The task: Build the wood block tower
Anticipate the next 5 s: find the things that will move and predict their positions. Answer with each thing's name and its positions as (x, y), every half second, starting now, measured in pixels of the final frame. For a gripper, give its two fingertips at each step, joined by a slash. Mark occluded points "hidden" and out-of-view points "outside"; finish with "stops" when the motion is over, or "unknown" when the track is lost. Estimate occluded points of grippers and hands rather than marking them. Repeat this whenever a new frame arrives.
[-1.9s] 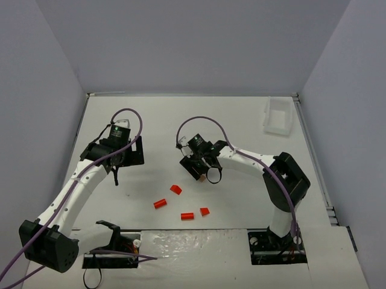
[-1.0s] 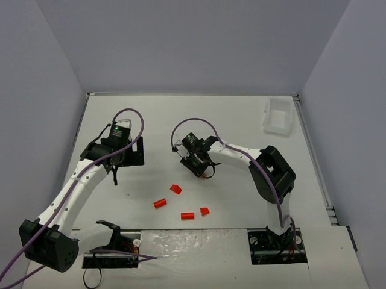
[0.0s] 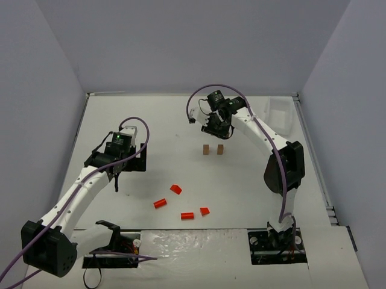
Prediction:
robot's right gripper: (218, 137)/(218, 133) (215, 141)/(215, 138) (213, 144)/(213, 141) (212, 146)/(213, 143) (213, 147)/(213, 144) (212, 147)/(212, 143) (212, 147)/(212, 143) (212, 148)/(212, 144) (211, 149)/(212, 144) (213, 137)/(215, 126) (235, 144)/(250, 135)

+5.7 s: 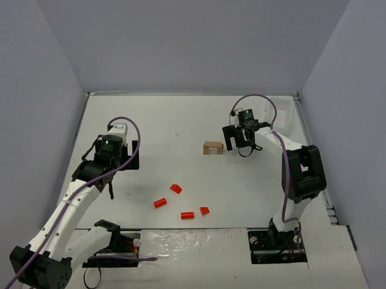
robot's right gripper: (229, 149)/(247, 144) (228, 151)/(245, 147) (227, 153)/(244, 149) (226, 153)/(243, 149) (224, 152)/(242, 149) (224, 152)/(242, 149) (224, 151)/(241, 148) stops

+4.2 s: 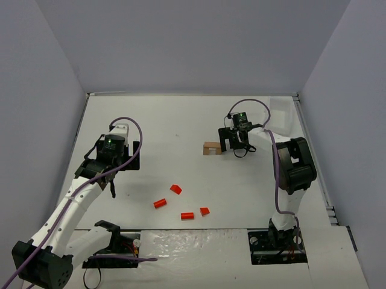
robot's right gripper: (222, 150)/(240, 148) (222, 150)/(239, 147) (222, 150)/(239, 147) (221, 149)/(239, 146) (229, 141)/(247, 137) (220, 121)/(239, 117) (206, 133)/(224, 126) (205, 137)/(222, 129) (205, 140)/(221, 132) (204, 140)/(221, 132) (210, 128)/(228, 120)

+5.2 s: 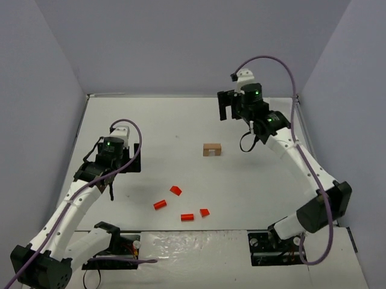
red cylinder block: (160, 205) (160, 204) (160, 204) (160, 204) (160, 203) (159, 202) hidden hidden (193, 149) (194, 149) hidden
robot's left gripper: (116, 161)/(138, 162) (128, 167)/(148, 167) (153, 191)/(165, 194) (153, 206)/(165, 209) (156, 203)/(165, 205) (161, 203)/(165, 204) (173, 173)/(176, 175) (187, 159)/(189, 162) (191, 155)/(194, 157) (191, 155)/(194, 157) (188, 151)/(196, 160)
robot's right gripper: (221, 107)/(243, 102) (224, 149)/(243, 146) (223, 151)/(242, 148) (224, 152)/(243, 148) (223, 153)/(242, 149) (223, 153)/(242, 149) (207, 141)/(222, 136) (191, 141)/(201, 139) (188, 145)/(196, 143) (190, 148)/(193, 147) (192, 146)/(194, 146)

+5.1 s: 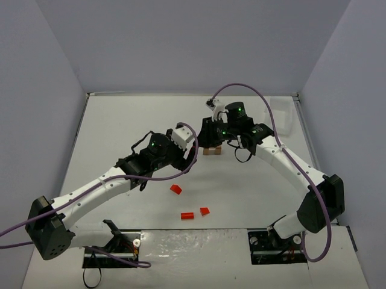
robot's left gripper: (185, 149)/(197, 160) (149, 151)/(166, 156) (120, 157)/(143, 159) stops
robot's right gripper: (194, 144)/(196, 143) (215, 131)/(219, 130) (215, 138)/(218, 137) stops

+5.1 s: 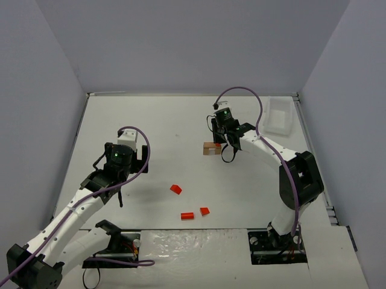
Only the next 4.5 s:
red cylinder block: (187, 216) (187, 216) (187, 216) (187, 216) (187, 216) (187, 216) hidden hidden (192, 158) (202, 142)
robot's left gripper: (122, 158)/(145, 159) (122, 158)/(145, 159) (125, 158)/(147, 161) (160, 175)/(174, 186) (185, 204)/(191, 216) (185, 209)/(190, 219) (185, 207)/(189, 215) (185, 213)/(187, 216) (190, 182)/(193, 185) (201, 147)/(204, 149)
robot's right gripper: (216, 138)/(219, 137) (215, 139)/(221, 138) (213, 137)/(223, 136) (233, 126)/(245, 126) (246, 131)/(258, 132) (247, 132)/(259, 133) (247, 132)/(258, 133) (247, 132)/(259, 133) (237, 129)/(248, 129) (211, 130)/(218, 128)

